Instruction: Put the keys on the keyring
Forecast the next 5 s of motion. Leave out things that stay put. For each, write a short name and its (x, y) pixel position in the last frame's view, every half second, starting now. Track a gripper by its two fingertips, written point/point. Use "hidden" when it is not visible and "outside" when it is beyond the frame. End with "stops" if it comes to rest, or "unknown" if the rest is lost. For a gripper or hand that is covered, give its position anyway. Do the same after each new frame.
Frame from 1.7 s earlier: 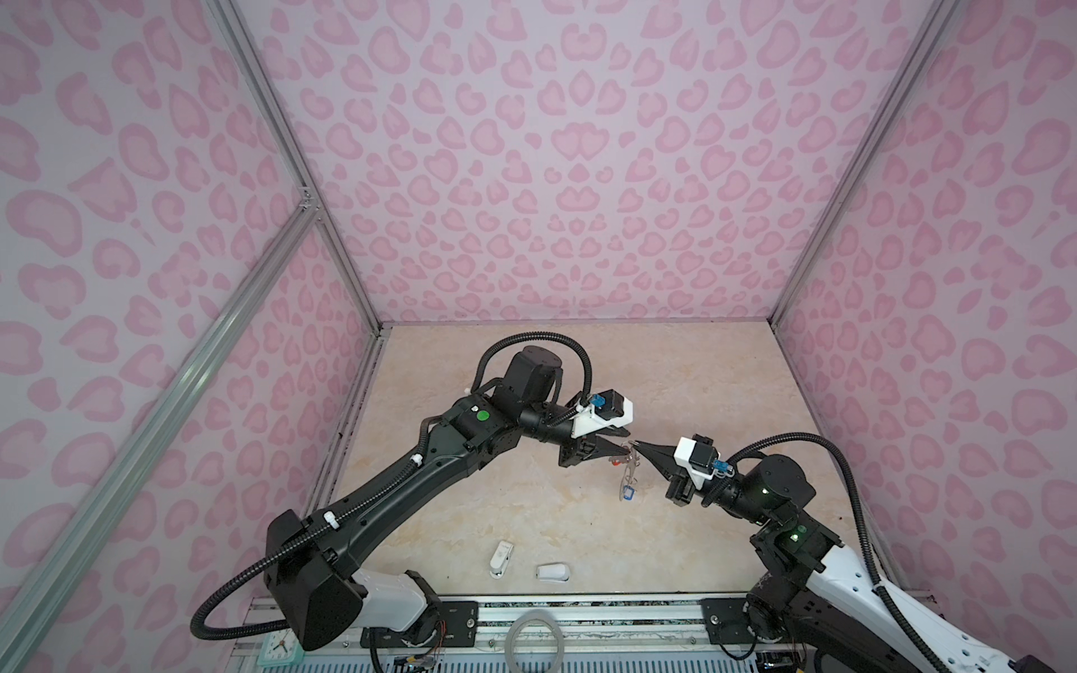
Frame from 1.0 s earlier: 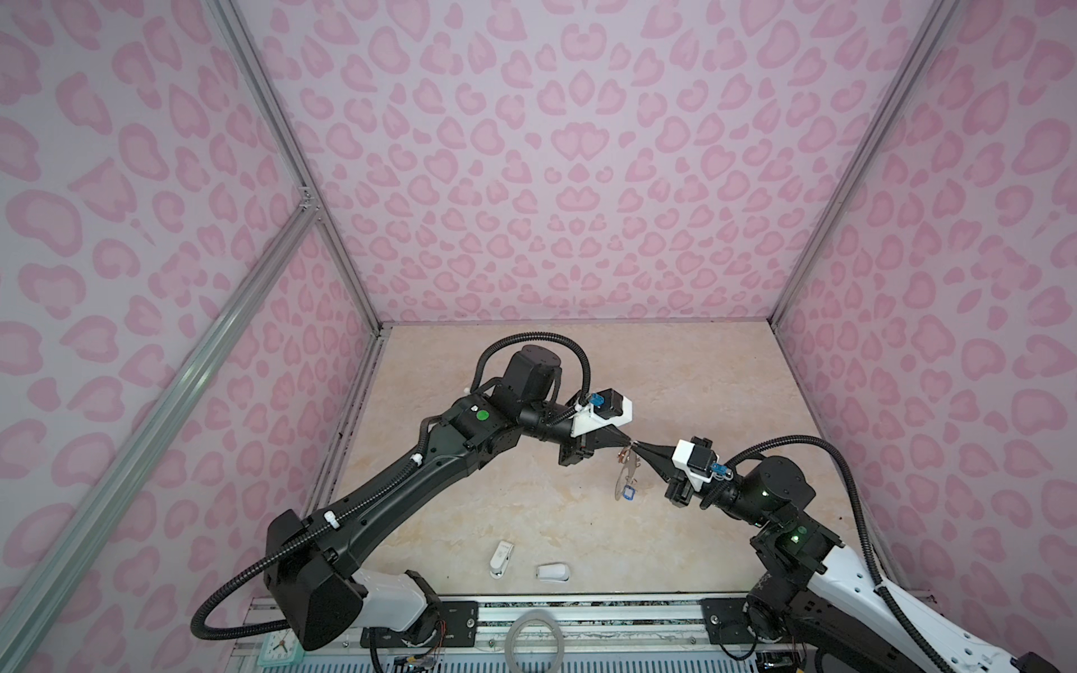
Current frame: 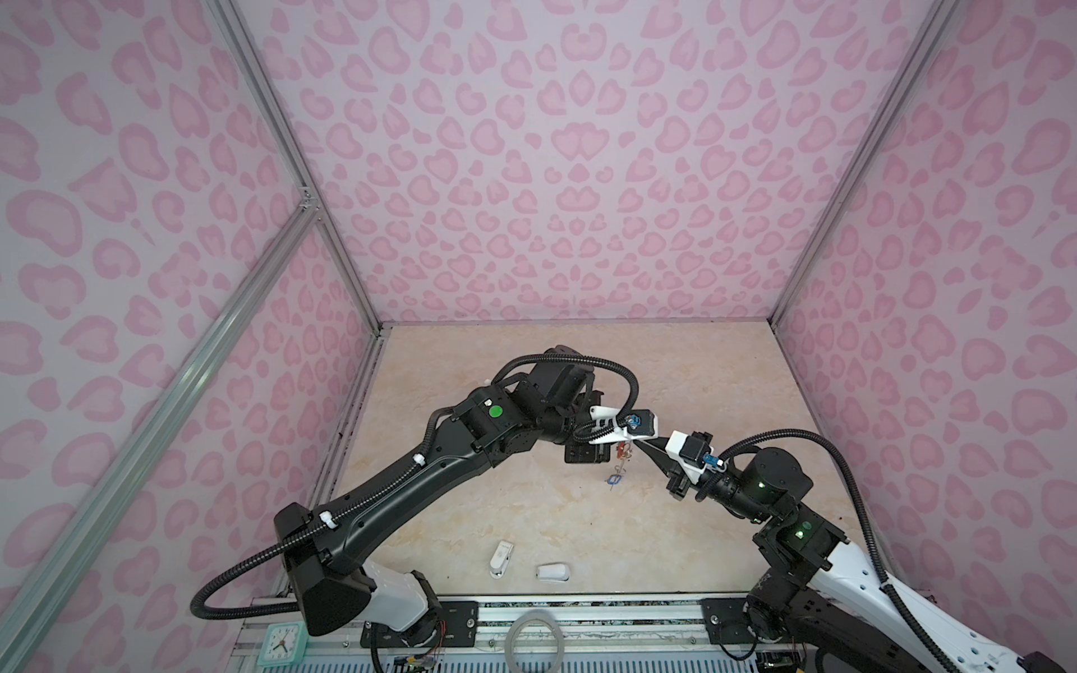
key with blue tag: (614, 478) (631, 480) (626, 479) (629, 483) (633, 488) (627, 493) (635, 487) (637, 481) (628, 479) (618, 478) (614, 485)
robot's left gripper: (627, 436)/(627, 436) (630, 436)/(630, 438) (626, 424)/(627, 440) (630, 431)/(631, 441) (632, 431)/(633, 444) (632, 439)/(632, 439) (633, 440)/(633, 441) (612, 429)/(614, 444) (598, 423)/(600, 441) (609, 420)/(610, 436) (614, 420)/(615, 434)

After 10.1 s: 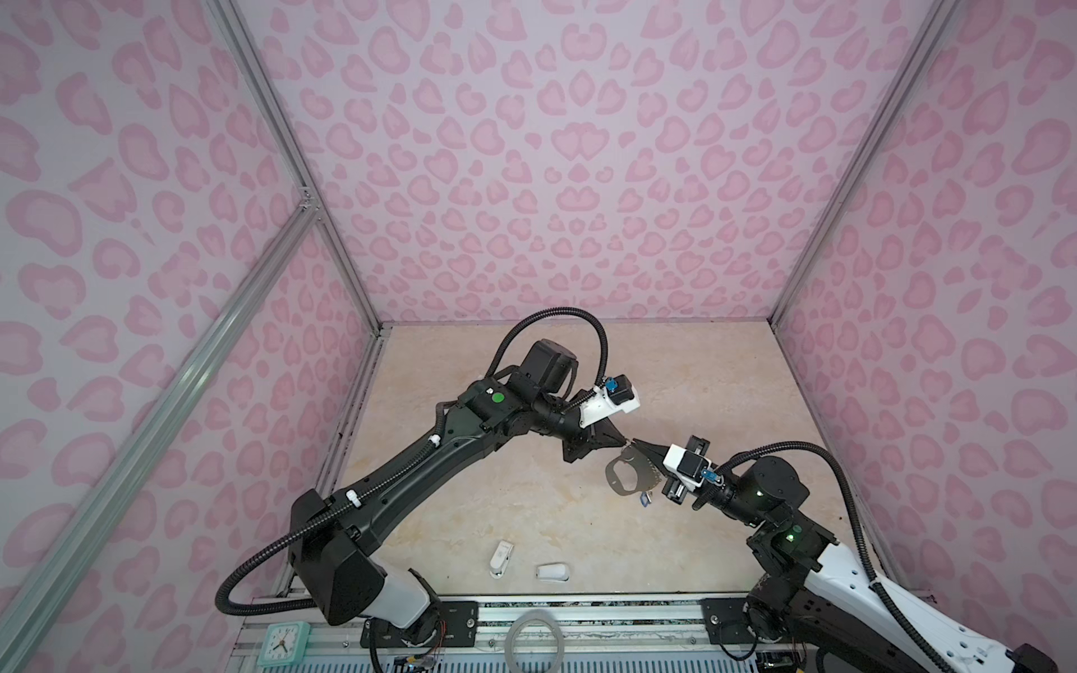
key with blue tag: (644, 498) (616, 463) (624, 475) (632, 510) (633, 515) (634, 502) (631, 488) (624, 496) (631, 468) (621, 484) (629, 477)
robot's left gripper: (625, 443)/(625, 444) (617, 433)/(619, 447) (619, 432)/(620, 447) (622, 441)/(622, 444) (626, 436)/(626, 436) (626, 433)/(626, 433) (626, 435)/(626, 436) (618, 422)/(620, 438) (626, 425)/(627, 438) (631, 440)/(631, 440) (633, 432)/(633, 432)
robot's right gripper: (632, 442)/(633, 441) (633, 442)/(634, 441) (627, 445)/(628, 445) (626, 444)/(626, 443) (636, 439)/(644, 426) (634, 439)/(640, 429) (632, 435)/(633, 434) (633, 439)/(634, 439) (634, 440)/(635, 439) (636, 439)/(636, 438) (641, 440)/(649, 426)

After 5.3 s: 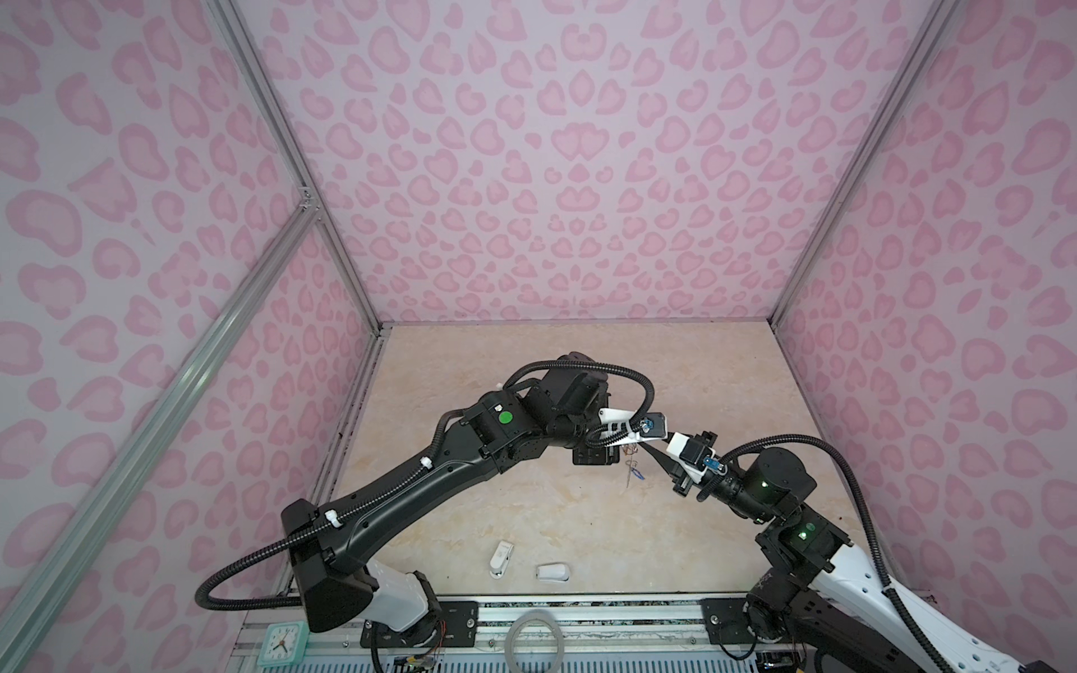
key with blue tag: (636, 473) (619, 474) (609, 480) (617, 479) (628, 477) (635, 475) (638, 487) (637, 472) (636, 458) (629, 461) (637, 468)
robot's left gripper: (630, 432)/(630, 432) (630, 433)/(630, 433) (630, 433)/(630, 435) (622, 421)/(625, 436) (627, 431)/(628, 437) (631, 437)/(631, 438) (634, 440)/(634, 441) (634, 437)/(635, 451) (633, 436)/(637, 465) (641, 432)/(644, 445) (632, 426)/(637, 442)

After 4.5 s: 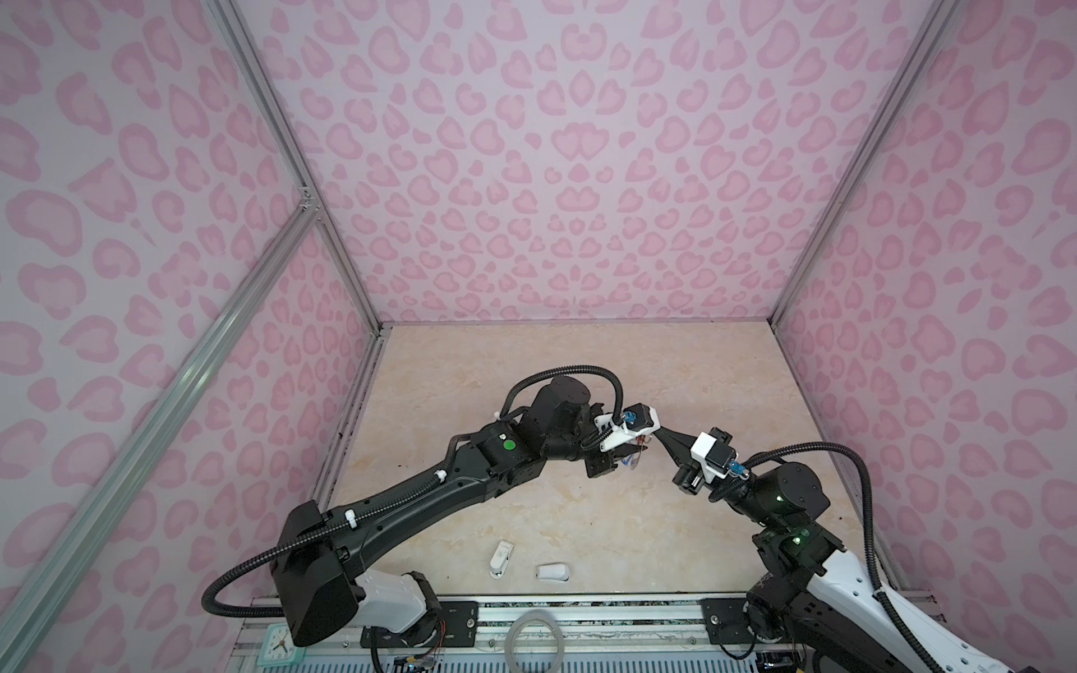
metal keyring plate: (638, 448) (638, 451) (637, 450) (637, 451) (644, 451) (641, 441) (648, 449) (655, 456) (649, 462) (635, 466) (629, 468)
key with blue tag: (629, 461) (637, 468) (637, 462) (639, 470) (641, 466) (643, 451) (652, 459) (661, 466) (653, 474) (634, 483) (611, 474)
robot's left gripper: (641, 432)/(644, 445) (632, 426)/(637, 442) (623, 431)/(629, 452) (628, 424)/(635, 443) (635, 427)/(642, 445) (636, 423)/(642, 436) (636, 419)/(641, 429) (639, 433)/(640, 434) (633, 438)/(634, 439) (625, 443)/(625, 444) (621, 446)/(621, 447)

